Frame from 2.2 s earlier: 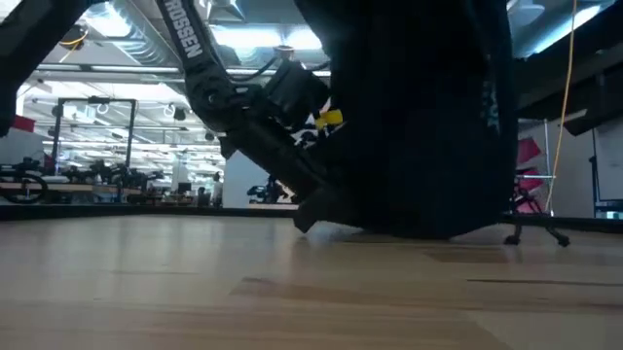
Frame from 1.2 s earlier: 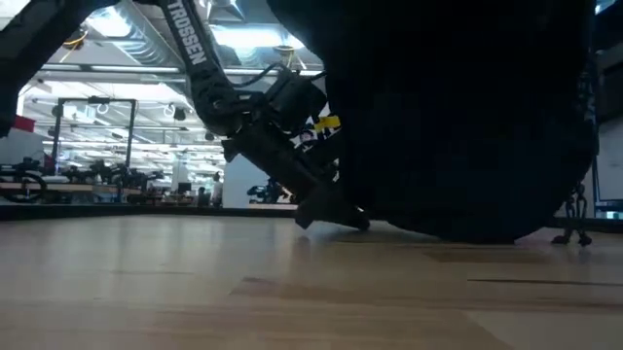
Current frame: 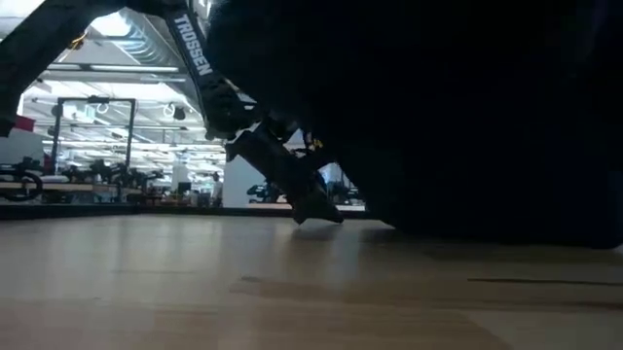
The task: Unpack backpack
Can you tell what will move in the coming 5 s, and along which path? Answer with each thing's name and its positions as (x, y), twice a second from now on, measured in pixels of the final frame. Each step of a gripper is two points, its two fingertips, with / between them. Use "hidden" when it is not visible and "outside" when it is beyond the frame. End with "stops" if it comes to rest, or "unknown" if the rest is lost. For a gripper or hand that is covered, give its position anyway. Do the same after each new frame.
dark blue backpack: (458, 91) (429, 103) (357, 167) (341, 183) (341, 183) (341, 183) (341, 183) (341, 183) (340, 183) stops
left gripper: (343, 221)/(345, 210) (345, 221)/(347, 210) (342, 215)/(344, 205) (328, 183)/(337, 174) (313, 147)/(329, 139) (303, 120)/(321, 115) (308, 112)/(322, 107) (312, 115)/(324, 110) (316, 118)/(326, 113) (316, 125)/(326, 120) (292, 124)/(309, 119)

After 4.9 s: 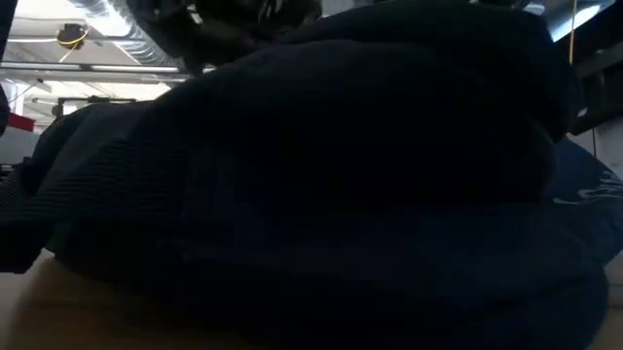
dark blue backpack: (336, 185) (336, 185) (335, 183) (335, 180) (334, 178) (324, 179) (309, 188) (292, 191) (307, 193) stops
left gripper: (297, 122)/(311, 117) (287, 141)/(310, 136) (295, 155)/(317, 151) (309, 162)/(325, 159) (323, 169)/(334, 167) (321, 175)/(329, 173) (311, 173)/(319, 171) (304, 175)/(311, 173) (323, 170)/(331, 168) (338, 162)/(345, 160) (347, 157)/(352, 156)
right gripper: outside outside outside outside outside (461, 76)/(456, 53) (446, 87)/(444, 57) (433, 127)/(445, 86) (444, 172)/(452, 159) (461, 201)/(460, 182) (466, 213)/(461, 194)

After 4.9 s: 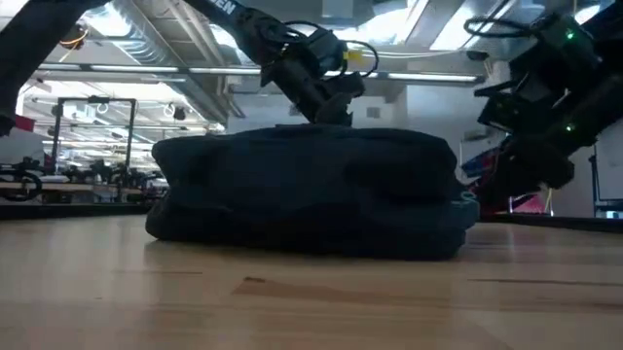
dark blue backpack: (311, 193) (311, 193) (311, 193) (311, 193) (311, 193) (311, 193) (311, 193) (311, 193) (298, 192) (275, 190) (275, 190)
left gripper: (347, 157)/(352, 156) (347, 157)/(352, 156) (347, 157)/(352, 156) (347, 157)/(352, 156) (347, 157)/(352, 156) (347, 157)/(352, 156) (350, 157)/(356, 155) (382, 158)/(388, 156) (404, 156)/(410, 154) (403, 165)/(409, 163) (420, 180)/(426, 178)
right gripper: (466, 214)/(461, 193) (463, 210)/(460, 196) (463, 207)/(461, 198) (465, 208)/(463, 200) (464, 207)/(462, 202) (464, 206)/(462, 202) (464, 205)/(462, 201) (463, 180)/(460, 176) (466, 157)/(463, 152) (480, 157)/(477, 152) (481, 159)/(478, 154)

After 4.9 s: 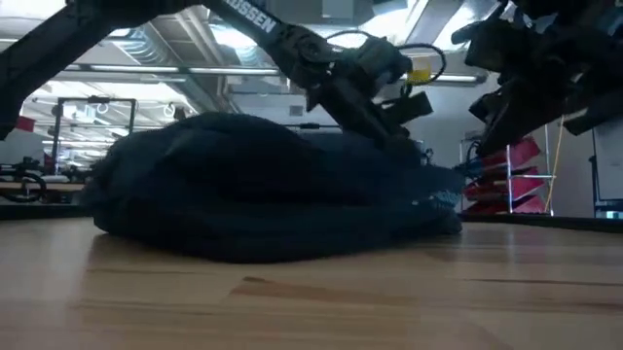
dark blue backpack: (274, 190) (278, 191) (317, 190) (354, 190) (351, 190) (340, 190) (332, 190) stops
left gripper: (420, 179)/(425, 177) (421, 186)/(426, 184) (398, 183)/(406, 181) (367, 184)/(383, 182) (344, 181)/(373, 180) (338, 176)/(377, 175) (362, 163)/(391, 161) (395, 152)/(412, 150) (423, 146)/(436, 143) (459, 143)/(468, 137) (485, 133)/(495, 124)
right gripper: (481, 157)/(478, 153) (480, 165)/(476, 160) (476, 160)/(473, 154) (481, 168)/(468, 144) (499, 151)/(480, 133) (505, 140)/(486, 128) (504, 139)/(485, 126) (505, 140)/(488, 127) (505, 142)/(494, 128) (504, 143)/(497, 129) (505, 145)/(498, 132)

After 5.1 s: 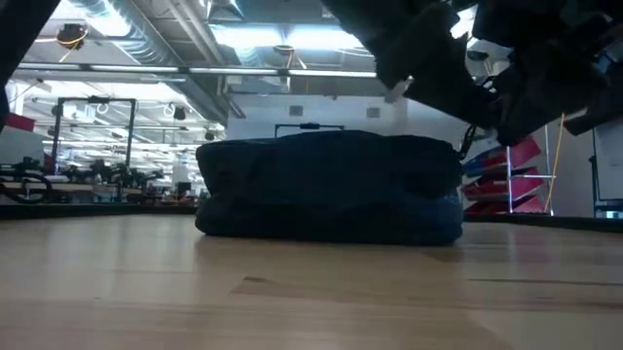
left gripper: (490, 130)/(499, 121) (497, 125)/(507, 119) (492, 133)/(504, 125) (489, 138)/(503, 129) (494, 134)/(506, 128) (495, 129)/(506, 123) (496, 123)/(505, 118) (492, 129)/(501, 124) (489, 134)/(497, 129) stops
right gripper: (505, 146)/(498, 132) (504, 146)/(497, 132) (502, 144)/(496, 131) (501, 141)/(496, 128) (506, 133)/(499, 122) (504, 139)/(497, 127) (501, 144)/(494, 131) stops

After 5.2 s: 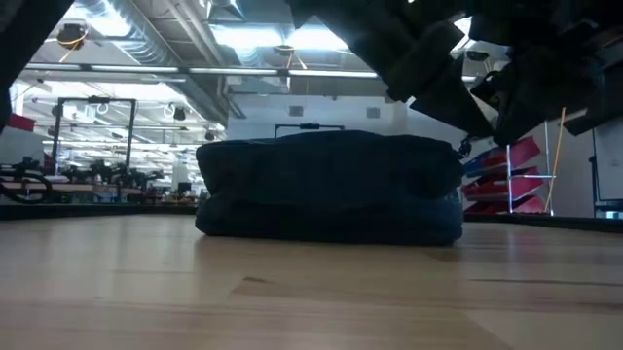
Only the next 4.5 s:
dark blue backpack: (329, 190) (329, 190) (329, 191) (327, 192) (326, 193) (327, 193) (331, 193) (328, 190) (321, 183) (313, 176)
left gripper: (488, 138)/(494, 133) (464, 161)/(469, 157) (469, 156)/(474, 152) (466, 155)/(471, 151) (447, 146)/(453, 142) (420, 138)/(427, 134) (388, 142)/(395, 139) (384, 145)/(391, 142) (397, 142)/(405, 138) (410, 140)/(420, 134)
right gripper: (501, 146)/(494, 135) (506, 157)/(499, 147) (482, 186)/(459, 167) (466, 200)/(446, 173) (457, 193)/(447, 174) (452, 191)/(448, 177) (458, 189)/(453, 177) (449, 173)/(444, 163) (429, 149)/(424, 140) (409, 125)/(405, 117)

